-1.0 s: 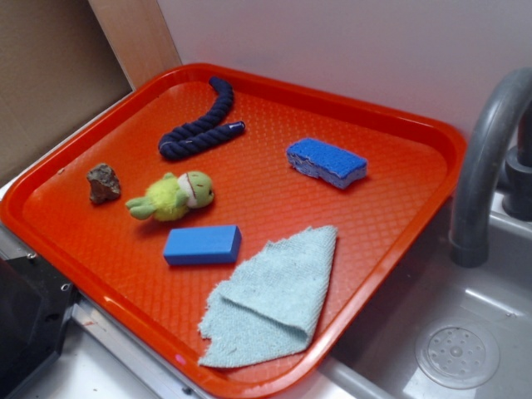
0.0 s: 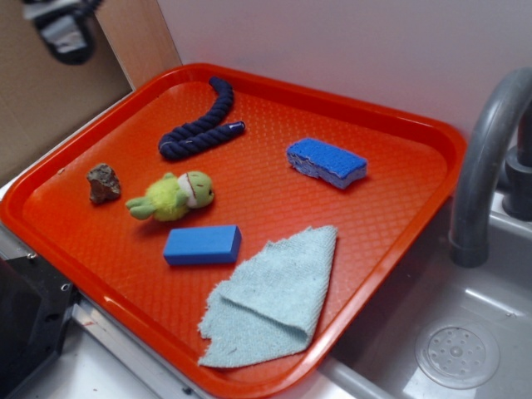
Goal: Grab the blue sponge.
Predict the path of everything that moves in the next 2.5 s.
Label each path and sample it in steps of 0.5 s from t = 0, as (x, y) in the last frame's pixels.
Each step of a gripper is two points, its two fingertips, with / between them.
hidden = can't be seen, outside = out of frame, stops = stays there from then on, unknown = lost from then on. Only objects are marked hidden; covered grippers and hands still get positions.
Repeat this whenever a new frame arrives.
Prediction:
blue sponge: (327, 163) (327, 163) (327, 163) (328, 163) (332, 161) (297, 148)
robot's right gripper: (94, 0)/(98, 43) (259, 38)/(248, 98) (333, 104)/(310, 157) (332, 147)/(304, 189) (329, 166)/(309, 192) (263, 121)/(260, 150)

